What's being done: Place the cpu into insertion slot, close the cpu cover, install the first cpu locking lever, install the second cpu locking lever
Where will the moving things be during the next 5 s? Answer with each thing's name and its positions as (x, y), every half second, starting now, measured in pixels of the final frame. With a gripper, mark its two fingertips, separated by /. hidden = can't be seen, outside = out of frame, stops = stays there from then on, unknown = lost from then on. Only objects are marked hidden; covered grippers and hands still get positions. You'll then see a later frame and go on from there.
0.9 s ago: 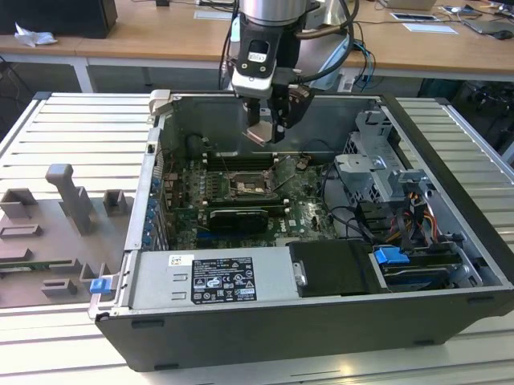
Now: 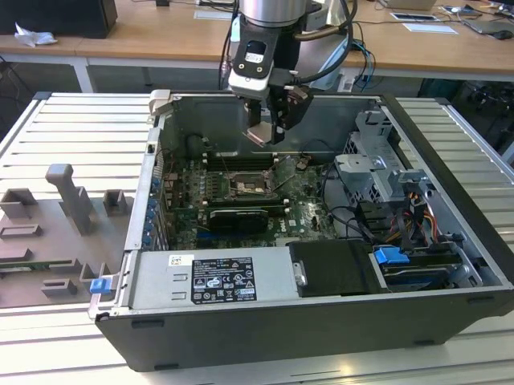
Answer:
silver cpu chip: (262, 134) (262, 134) (262, 135) (262, 135) (262, 135) (262, 136) (262, 136) (263, 137) (263, 139) (262, 143) (262, 146)
gripper: (276, 144)/(256, 130) (276, 144)/(257, 130) (276, 145)/(257, 131) (276, 146)/(257, 131) (276, 147)/(258, 132) (275, 147)/(259, 132) (275, 148)/(260, 132) (275, 149)/(261, 132) (274, 151)/(262, 134) (273, 156)/(262, 138) (271, 159)/(261, 142)

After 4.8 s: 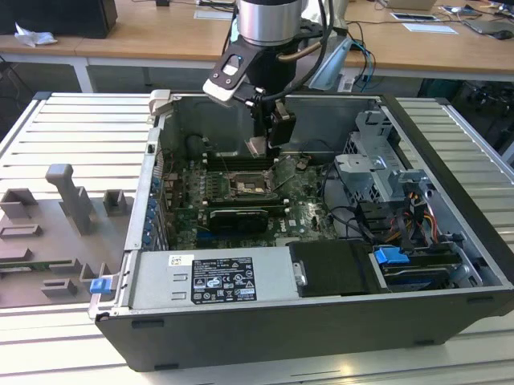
silver cpu chip: (262, 145) (261, 147) (260, 149) (260, 151) (260, 154) (260, 156) (260, 159) (260, 161) (260, 162) stops
gripper: (272, 158)/(262, 141) (269, 160)/(260, 143) (269, 161)/(260, 143) (268, 163)/(261, 145) (267, 164)/(262, 146) (267, 166)/(263, 147) (266, 170)/(262, 152) (265, 174)/(261, 156) stops

